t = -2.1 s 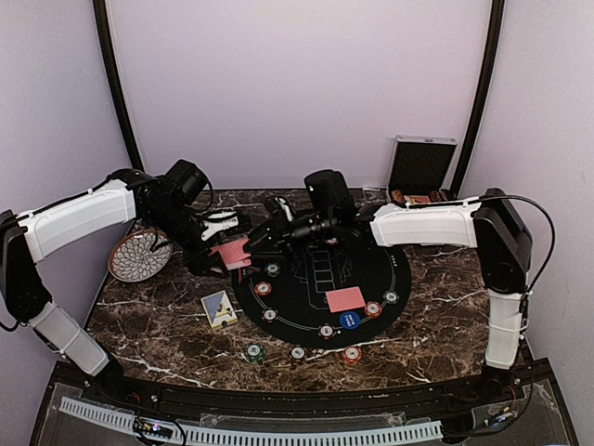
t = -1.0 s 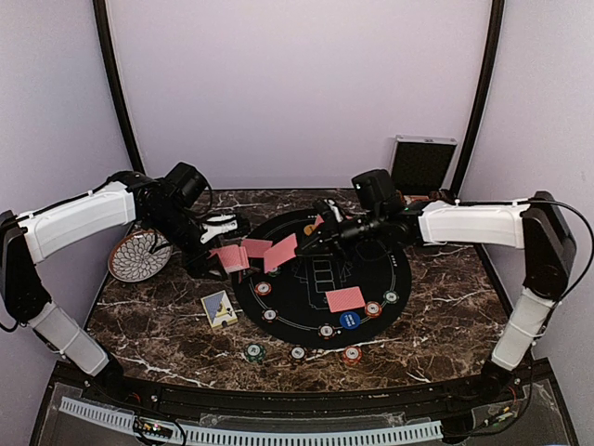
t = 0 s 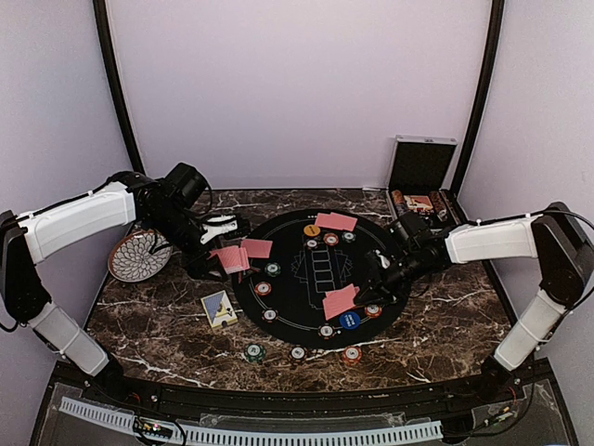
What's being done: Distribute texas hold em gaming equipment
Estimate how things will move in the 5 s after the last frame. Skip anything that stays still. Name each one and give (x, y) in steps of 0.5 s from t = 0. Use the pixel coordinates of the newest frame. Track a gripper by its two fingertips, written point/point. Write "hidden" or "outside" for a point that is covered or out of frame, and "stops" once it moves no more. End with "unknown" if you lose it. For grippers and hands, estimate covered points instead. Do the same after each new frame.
right gripper: (354, 298)/(356, 303) (351, 275)/(367, 284) (331, 271)/(346, 278) (332, 278)/(345, 284) (316, 261)/(332, 267) (303, 242)/(321, 248) (301, 237)/(320, 242) (310, 237)/(326, 242) (322, 238)/(334, 244) (326, 239)/(336, 245) (317, 232)/(329, 240)

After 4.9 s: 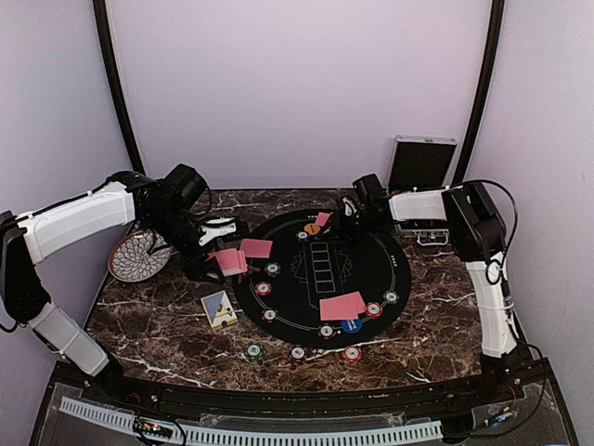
red-backed playing card: (226, 260) (226, 260) (226, 258) (227, 258) (228, 258) (228, 257) (229, 257) (229, 256) (229, 256) (255, 251) (284, 245)
right gripper: (321, 231)/(332, 239) (284, 237)/(301, 247) (252, 244)/(263, 260) (228, 247)/(243, 269) (228, 247)/(242, 268) (234, 246)/(245, 264) (240, 245)/(248, 259) (241, 246)/(248, 256) (241, 248)/(246, 254) (266, 245)/(270, 250) (293, 241)/(298, 245)

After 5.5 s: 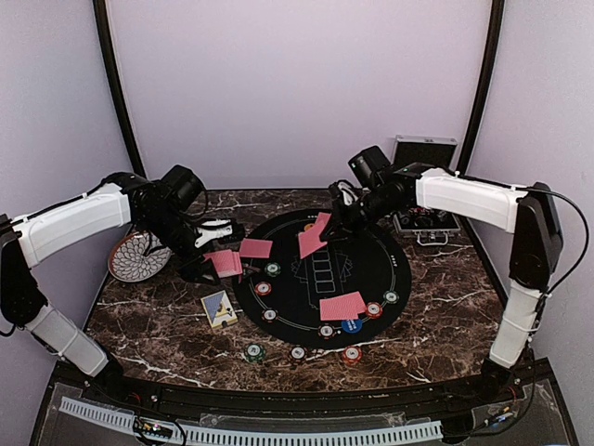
red-backed playing card: (313, 240) hidden (343, 243) (333, 253) (324, 253) (321, 253) (321, 253) (321, 253) (317, 254) stops
right gripper: (320, 237)/(324, 241) (341, 233)/(346, 236) (339, 244)/(344, 246) (322, 256)/(325, 260) (309, 256)/(319, 259) (303, 238)/(319, 242) (327, 233)/(339, 238) (325, 239)/(336, 244) (321, 246)/(331, 251) (319, 250)/(331, 255) (308, 257)/(321, 262)

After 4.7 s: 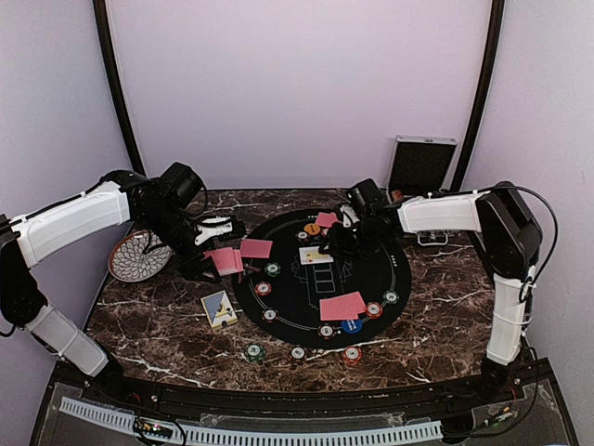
right gripper: (319, 250)/(332, 256) (302, 260)/(316, 265) (296, 253)/(312, 259) (273, 242)/(290, 252) (235, 248)/(249, 267) (225, 250)/(242, 270) (219, 253)/(237, 275) (215, 256)/(233, 278) (219, 257)/(237, 276) (223, 252)/(243, 271) (217, 247)/(238, 270)

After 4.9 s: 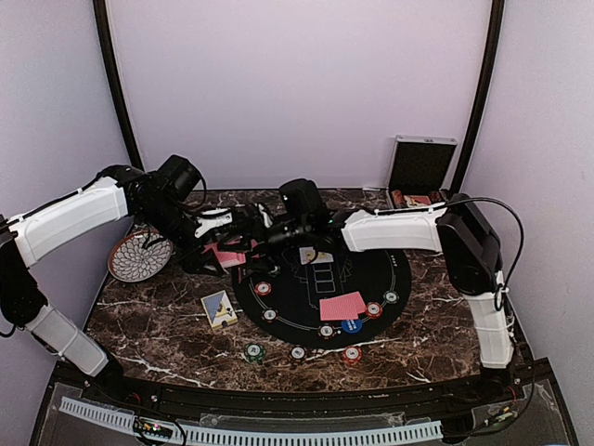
red-backed playing card: (224, 253) (225, 253) (229, 252) (231, 250) (231, 249) (230, 248) (233, 247) (236, 246) (293, 230) (321, 223) (329, 247)
right gripper: (217, 246)/(239, 269) (218, 251)/(237, 269) (229, 248)/(245, 264) (237, 245)/(248, 260) (239, 246)/(246, 254) (240, 243)/(244, 249) (245, 243)/(249, 248) (252, 244)/(255, 249) (306, 227)/(309, 231) (329, 230)/(334, 234) (323, 254)/(328, 257)

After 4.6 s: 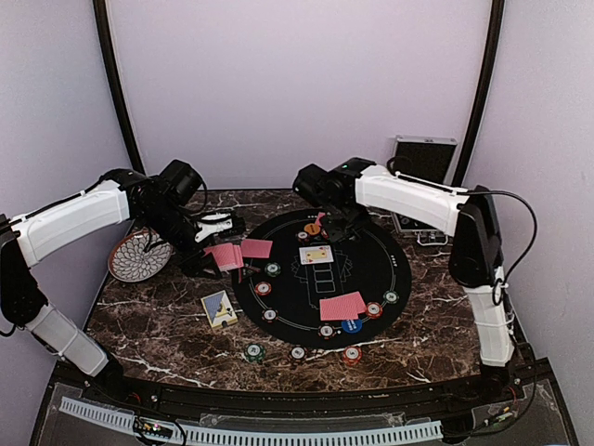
red-backed playing card: (324, 222) (331, 256) (327, 266) (320, 269) stops
right gripper: (330, 234)/(336, 238) (320, 261)/(325, 265) (309, 267)/(319, 269) (296, 268)/(313, 268) (294, 223)/(313, 232) (275, 224)/(292, 237) (240, 248)/(255, 266) (231, 250)/(247, 269) (226, 248)/(244, 269) (220, 247)/(239, 269) (210, 247)/(227, 270)

